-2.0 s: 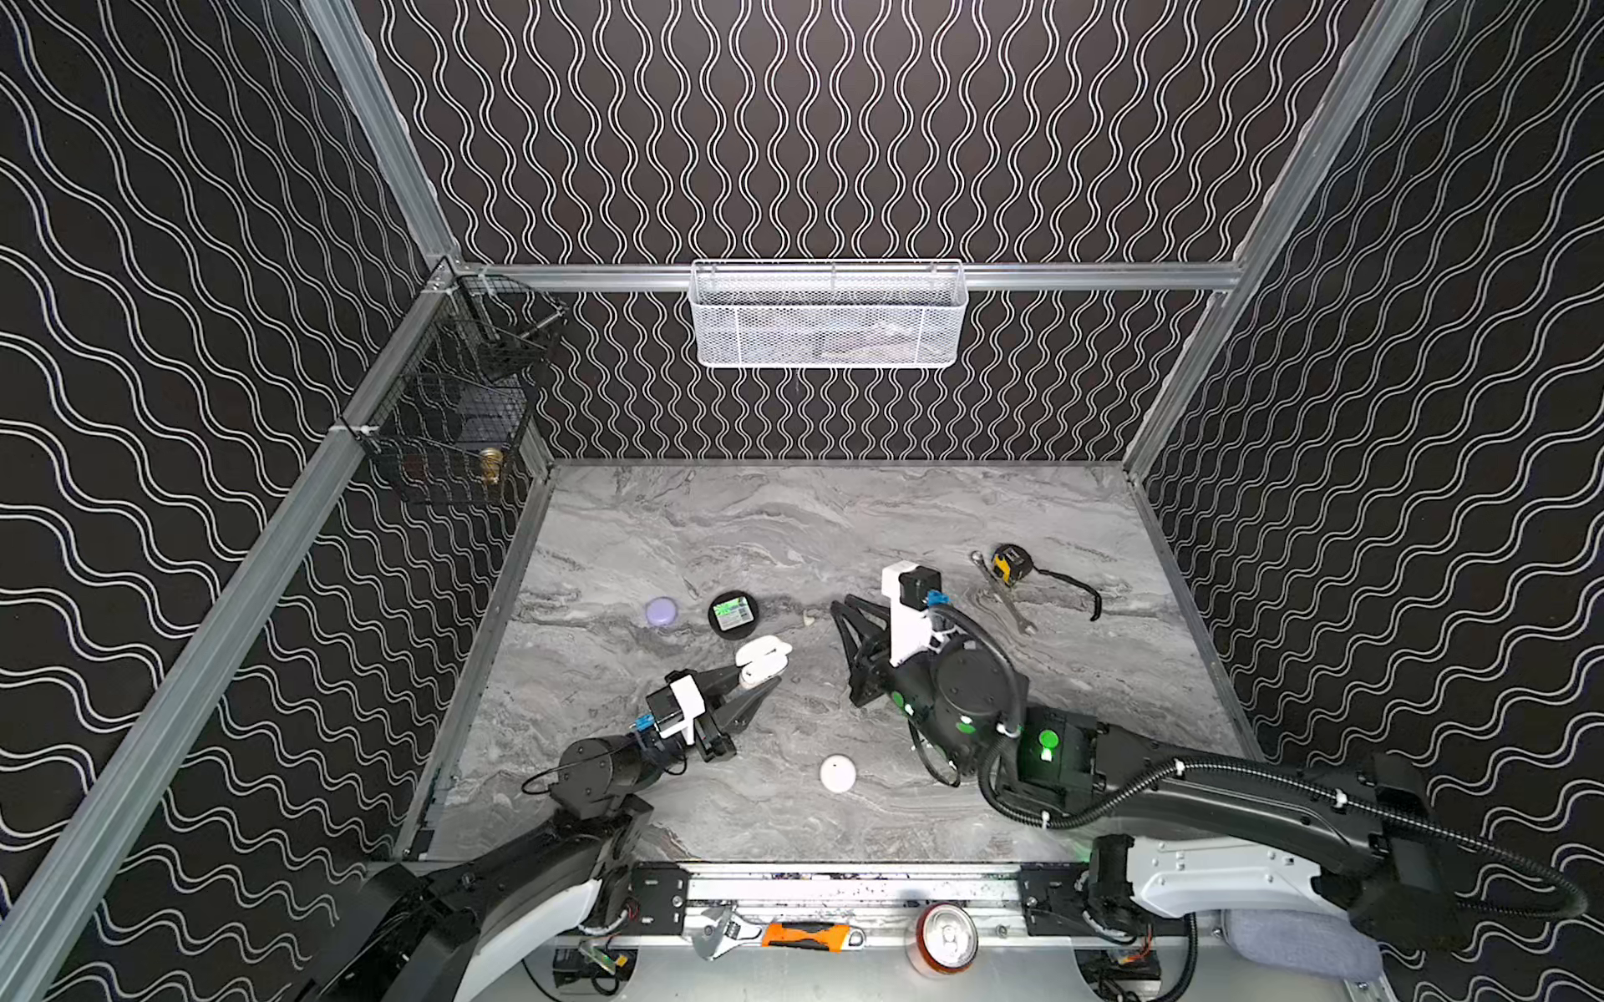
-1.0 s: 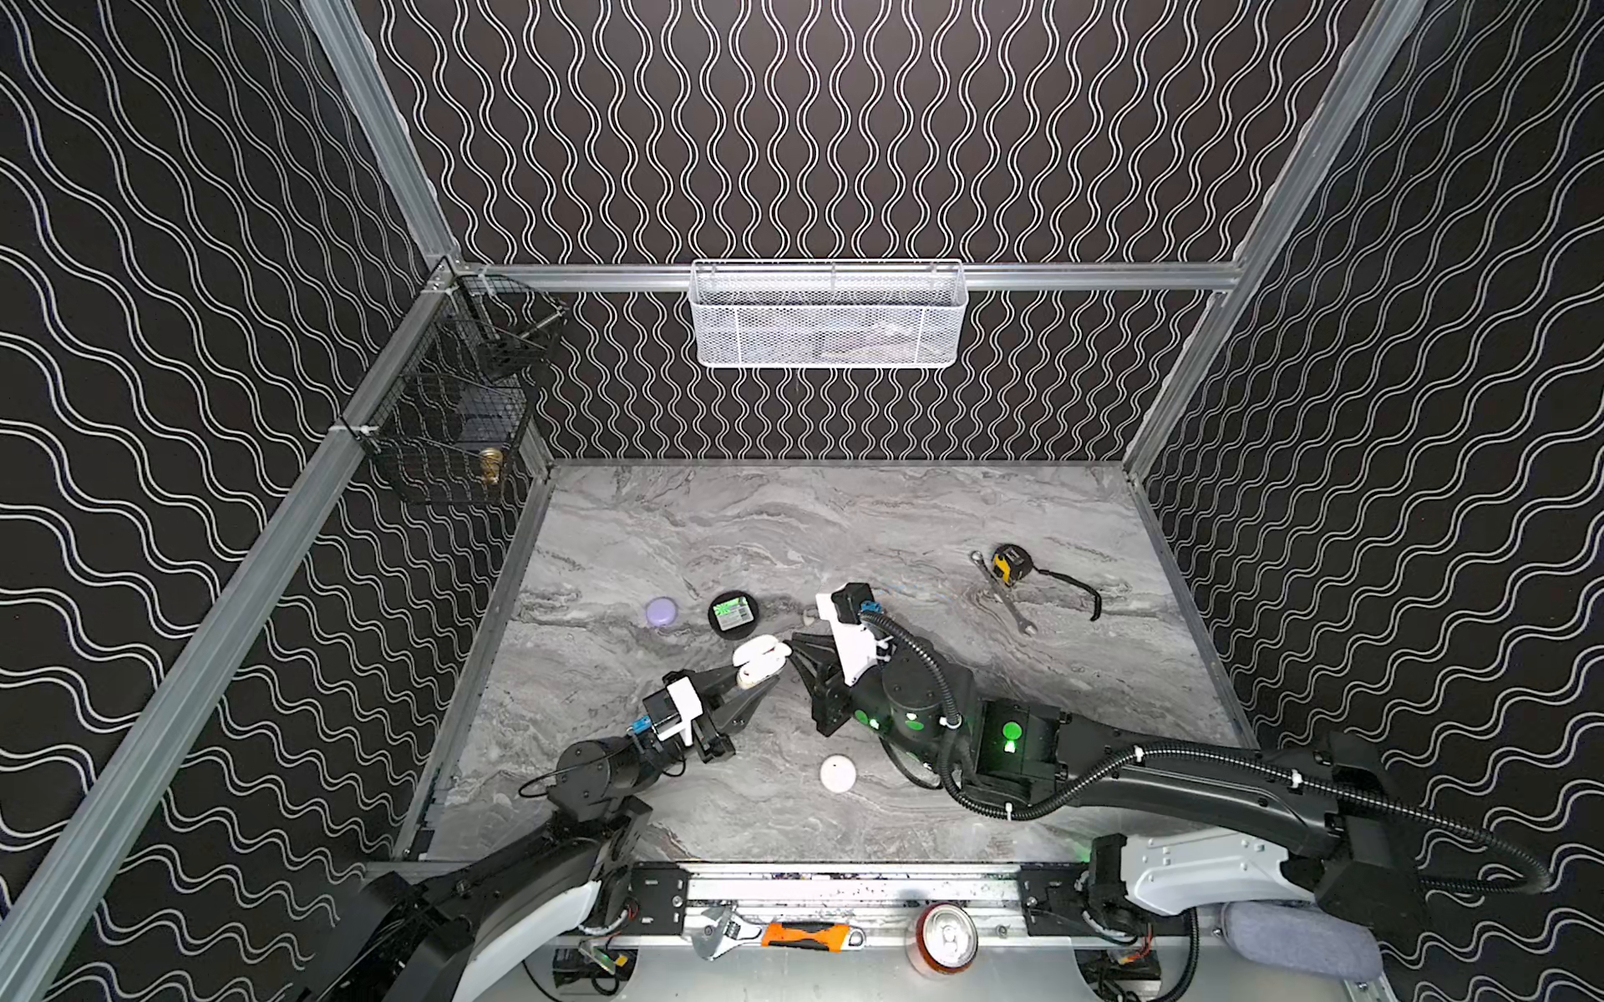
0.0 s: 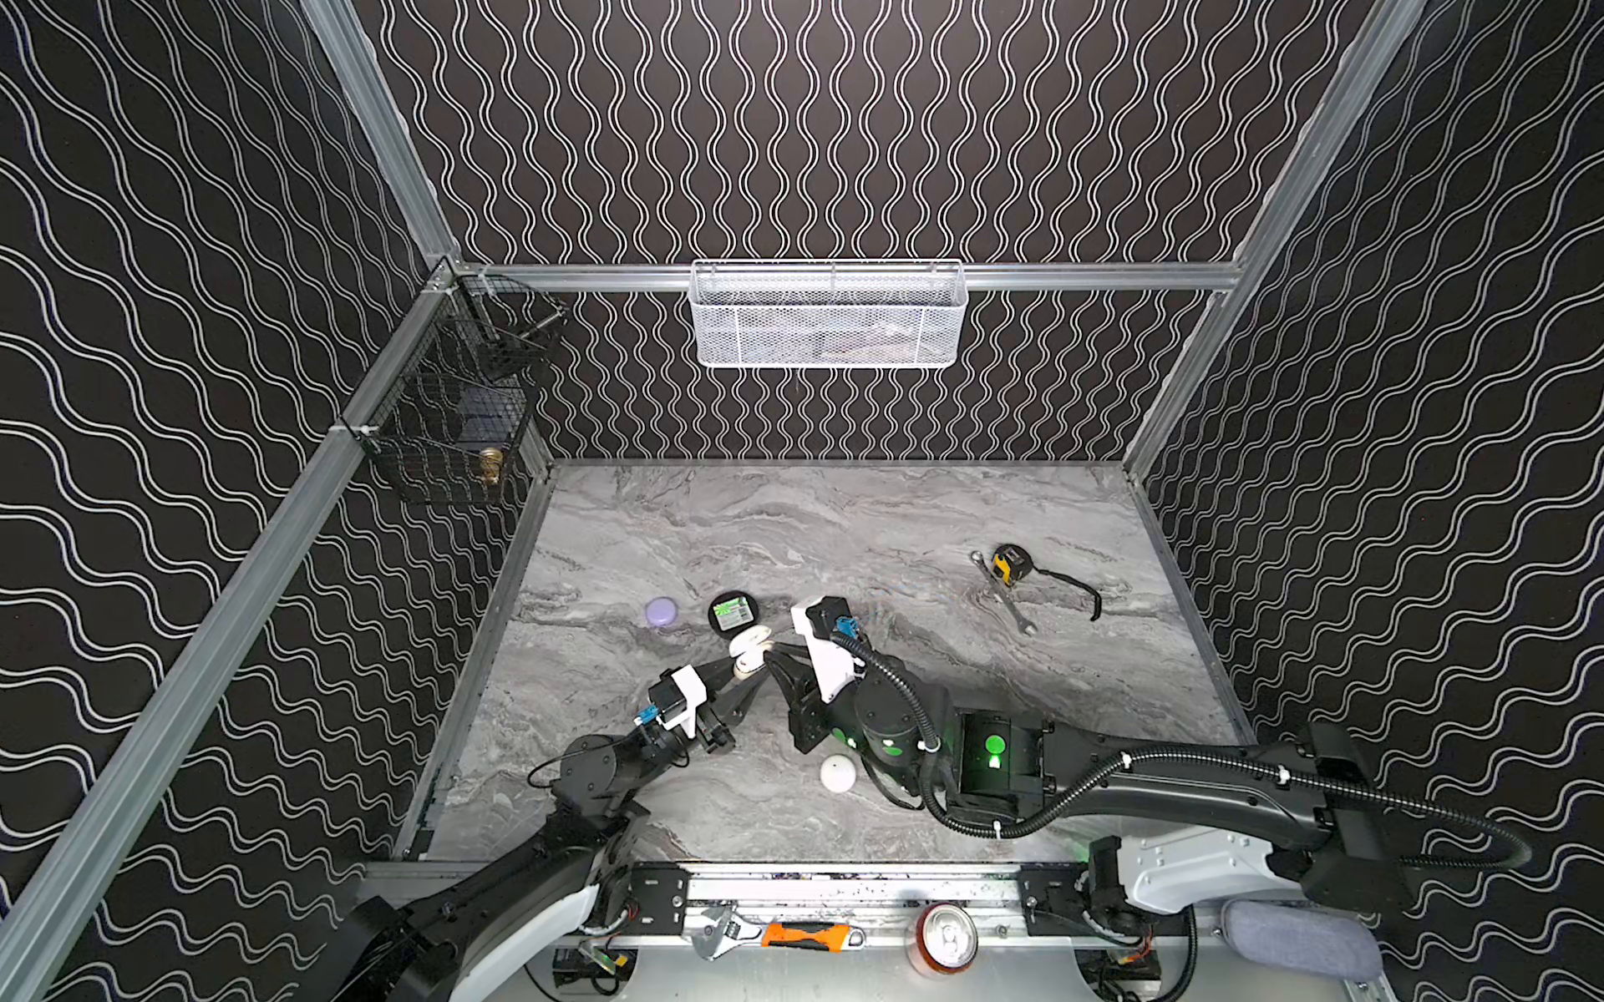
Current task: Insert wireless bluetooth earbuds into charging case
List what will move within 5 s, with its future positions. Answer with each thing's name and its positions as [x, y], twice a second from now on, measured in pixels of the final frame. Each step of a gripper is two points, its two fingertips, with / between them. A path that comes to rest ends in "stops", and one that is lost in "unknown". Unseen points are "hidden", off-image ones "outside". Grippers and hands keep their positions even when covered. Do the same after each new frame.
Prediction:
right gripper: [764, 654]/[774, 644] [809, 622]/[817, 608] [811, 618]/[818, 600] [798, 626]/[807, 606] [796, 631]/[806, 611] [808, 629]/[816, 611] [816, 618]/[824, 605] [824, 609]/[832, 594] [810, 614]/[819, 601] stops

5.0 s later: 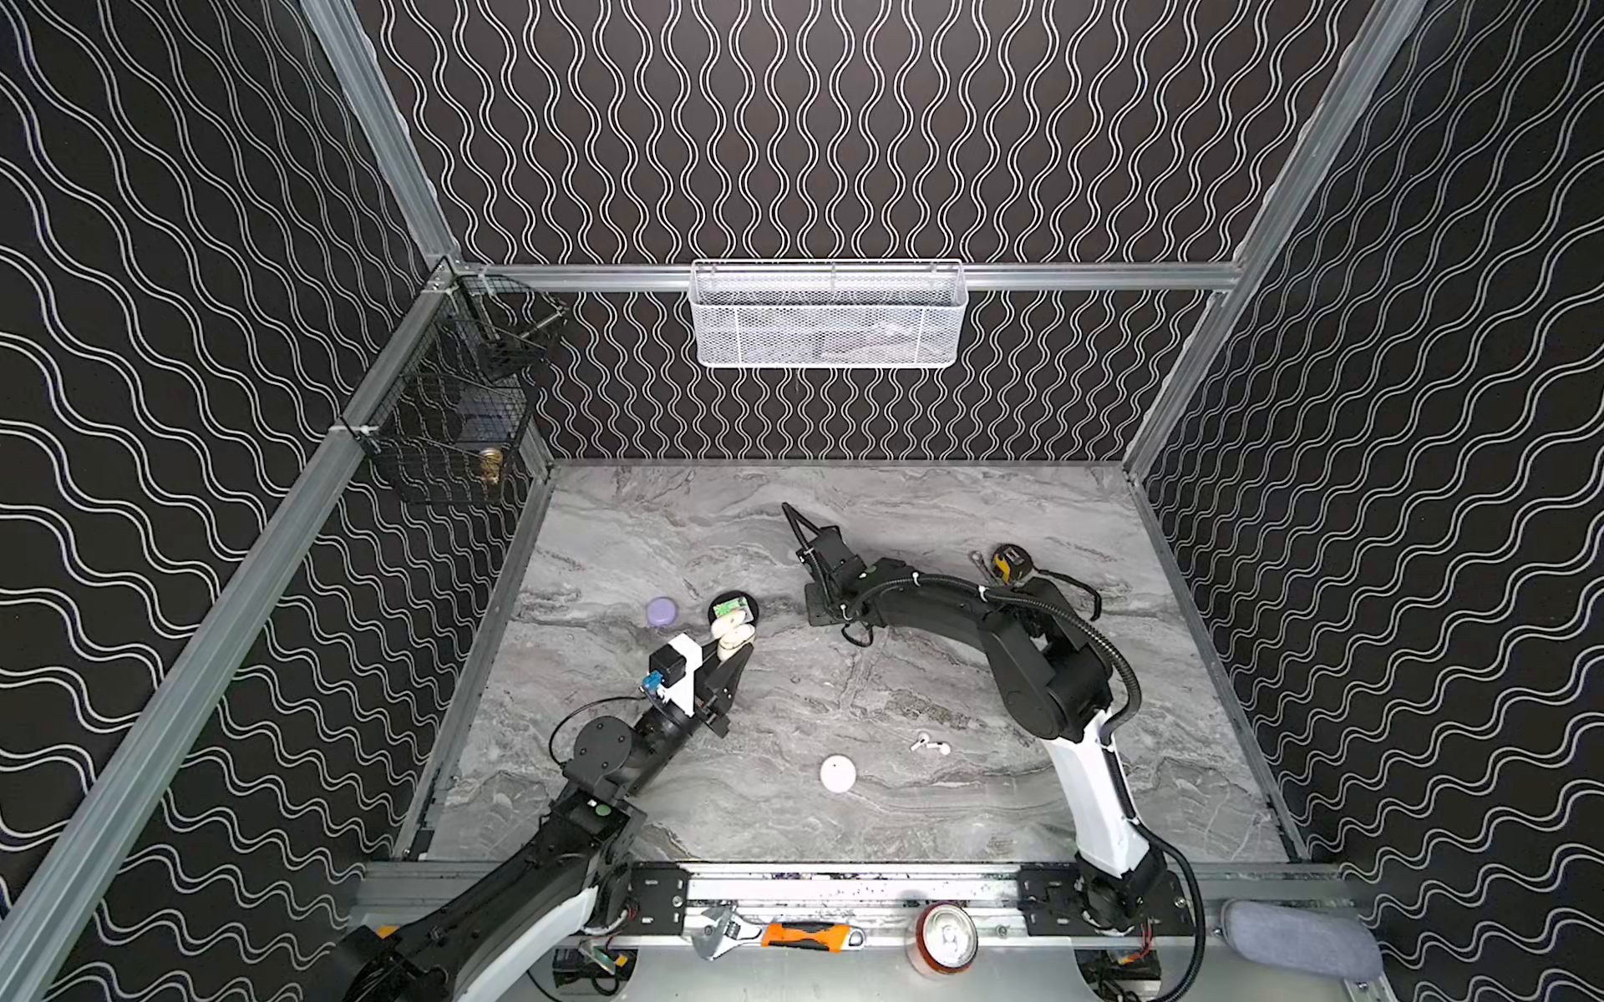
right gripper: [812, 614]/[817, 606] [810, 614]/[815, 606] [797, 617]/[804, 609] [784, 625]/[792, 617] [770, 648]/[779, 637] [763, 656]/[774, 642] [786, 663]/[798, 650] [807, 674]/[820, 664] stops

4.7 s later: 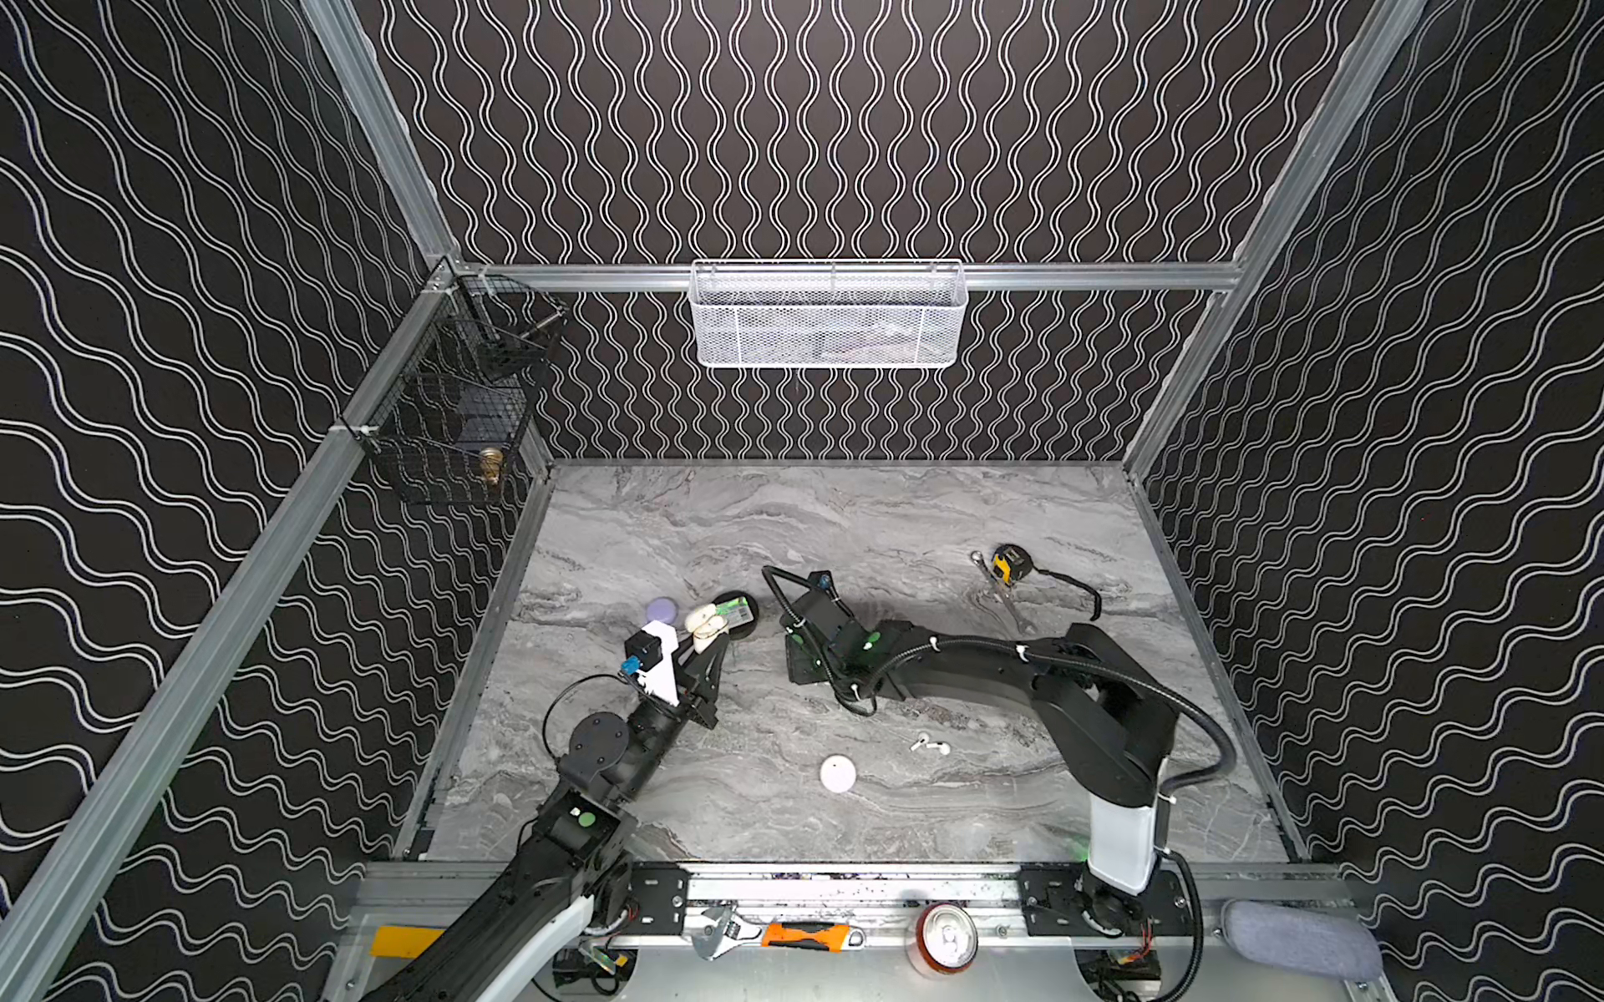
white charging case: [704, 626] [704, 626] [704, 626] [704, 626] [704, 626] [704, 626] [719, 627] [738, 630] stops
left gripper: [689, 639]/[727, 636] [689, 639]/[727, 636] [689, 639]/[727, 636] [689, 639]/[727, 636] [689, 639]/[727, 636] [689, 639]/[727, 636] [704, 639]/[741, 640] [723, 640]/[758, 645] [719, 645]/[753, 653] stops
right gripper: [792, 666]/[807, 656] [801, 673]/[816, 663] [810, 679]/[825, 669] [810, 679]/[822, 669] [815, 679]/[822, 671] [815, 679]/[822, 671] [807, 658]/[815, 650] [780, 629]/[787, 622] [747, 623]/[755, 615] [729, 630]/[738, 620] [724, 634]/[734, 624]

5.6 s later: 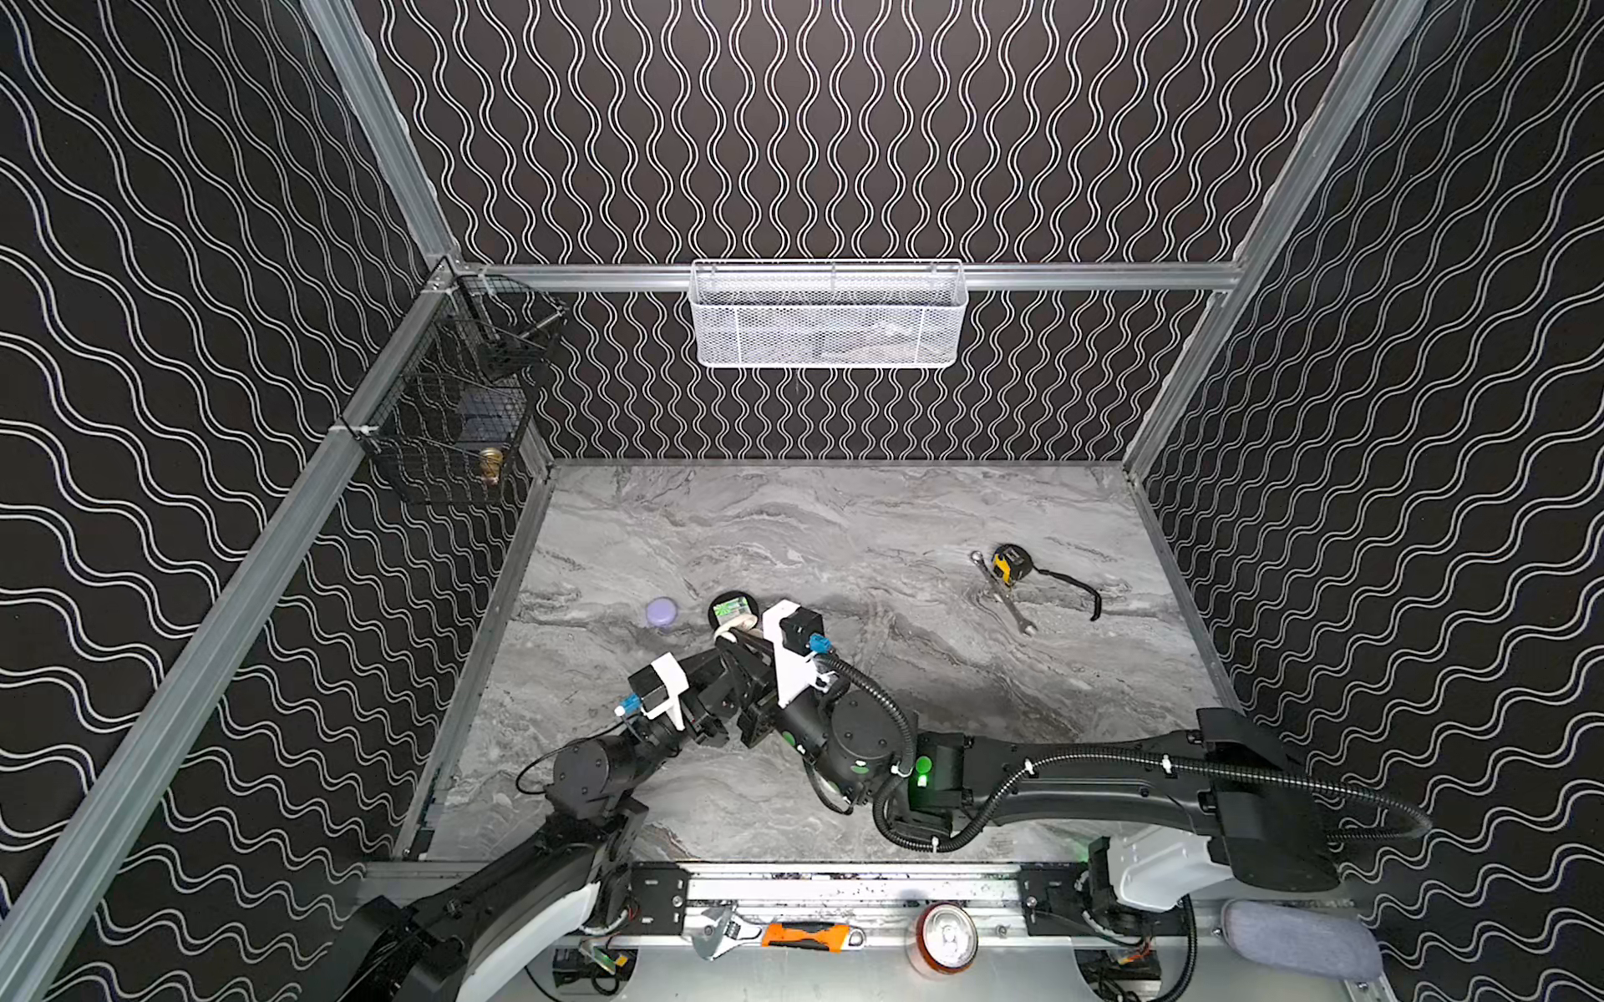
white charging case: [734, 636] [736, 635] [734, 634] [734, 636] [721, 632] [704, 626] [704, 626] [694, 628] stops
left gripper: [719, 646]/[752, 659] [718, 645]/[751, 658] [717, 644]/[749, 656] [717, 646]/[749, 658] [705, 643]/[740, 650] [689, 639]/[727, 639] [689, 639]/[727, 639] [679, 640]/[715, 637] stops
right gripper: [719, 639]/[729, 629] [727, 644]/[737, 634] [737, 654]/[747, 644] [737, 648]/[750, 637] [766, 666]/[780, 654] [802, 692]/[815, 682] [791, 694]/[806, 682] [785, 684]/[800, 674] [779, 684]/[794, 674] [786, 690]/[801, 680] [794, 696]/[810, 686]

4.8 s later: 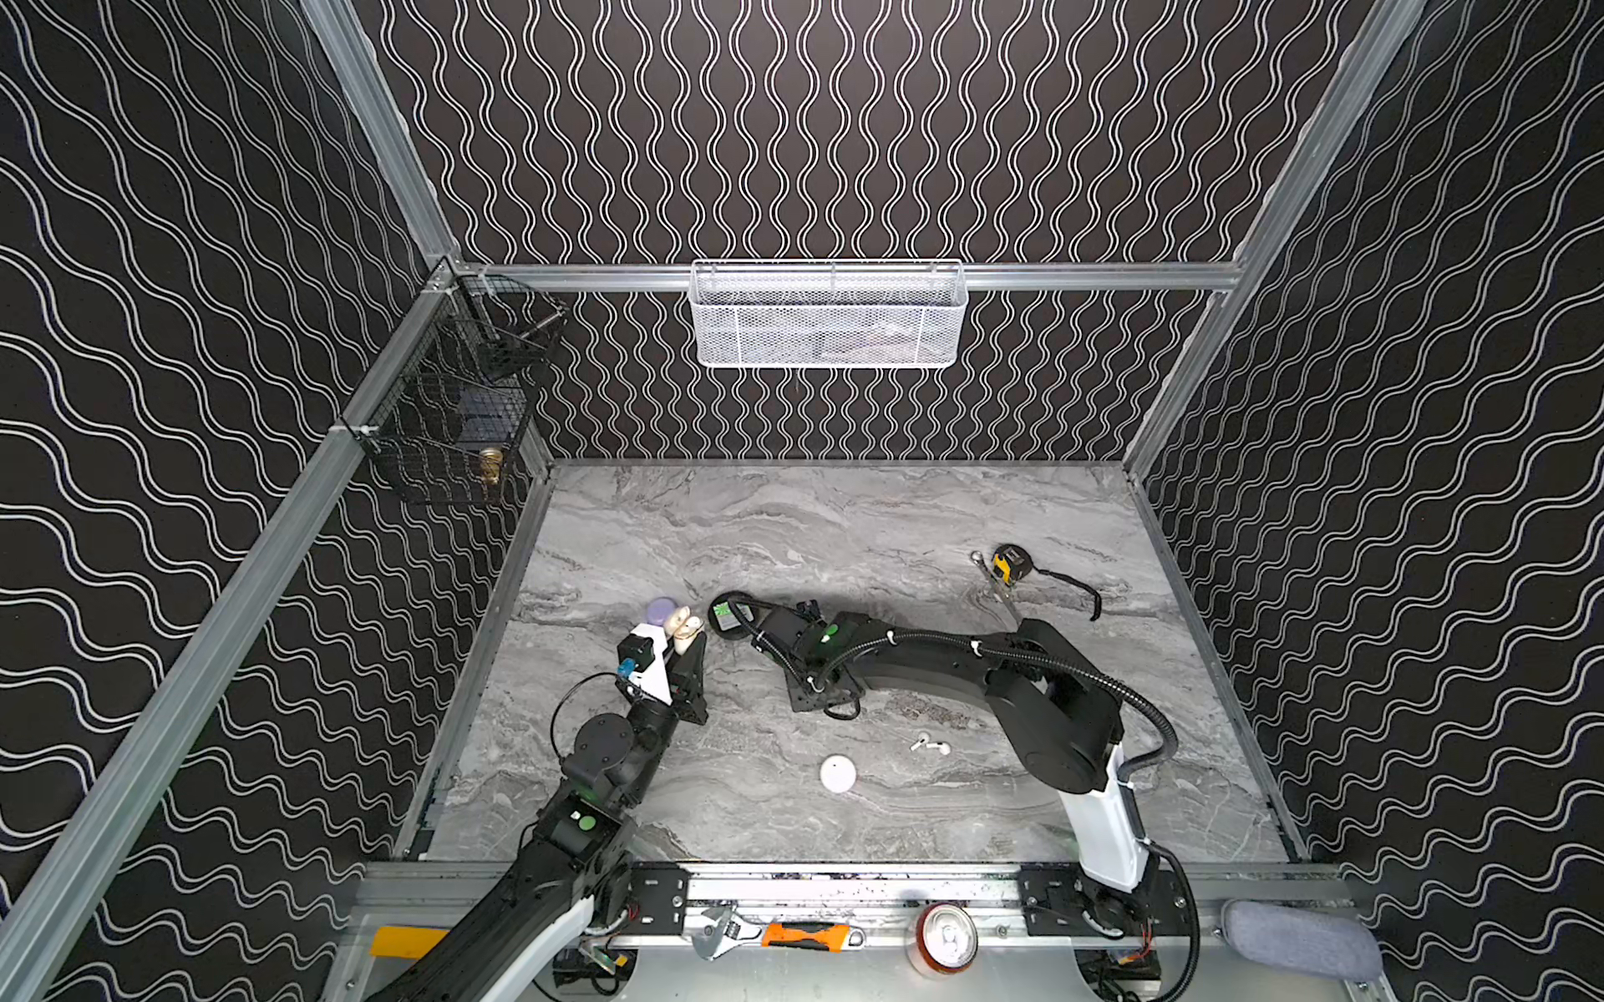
white charging case: [682, 626] [684, 626] [684, 626] [685, 626] [686, 626] [688, 626] [703, 628] [732, 635] [749, 645] stops
left gripper: [667, 641]/[704, 634] [669, 641]/[707, 634] [669, 641]/[707, 634] [670, 641]/[708, 634] [671, 641]/[709, 634] [673, 641]/[710, 634] [688, 642]/[723, 639] [716, 646]/[751, 650] [732, 653]/[766, 665] stops
right gripper: [794, 694]/[810, 684] [794, 699]/[810, 689] [789, 701]/[802, 691] [789, 700]/[800, 690] [789, 698]/[798, 690] [792, 696]/[800, 688] [792, 677]/[800, 669] [780, 645]/[788, 637] [761, 640]/[771, 629] [729, 648]/[739, 635] [727, 654]/[737, 641]

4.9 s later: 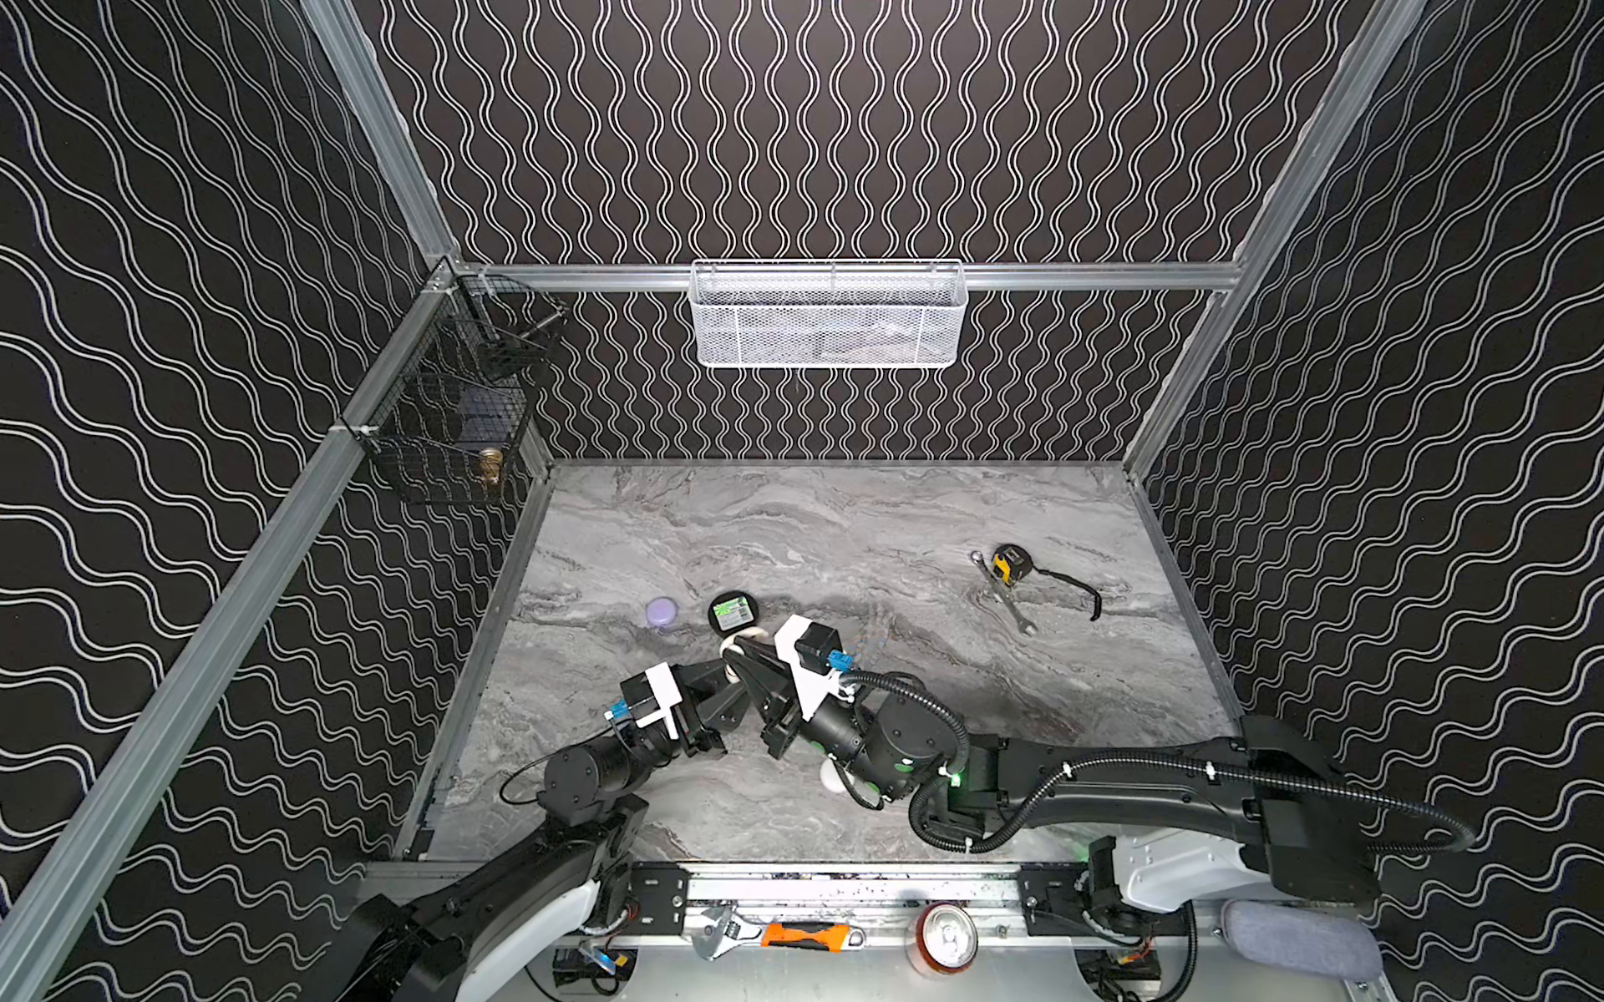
right gripper: [727, 654]/[737, 641] [727, 654]/[739, 641] [733, 658]/[746, 646] [732, 655]/[744, 643] [747, 651]/[757, 641] [741, 669]/[772, 633] [747, 673]/[787, 629] [747, 688]/[790, 632] [742, 676]/[779, 636] [766, 676]/[801, 636] [761, 671]/[783, 643]

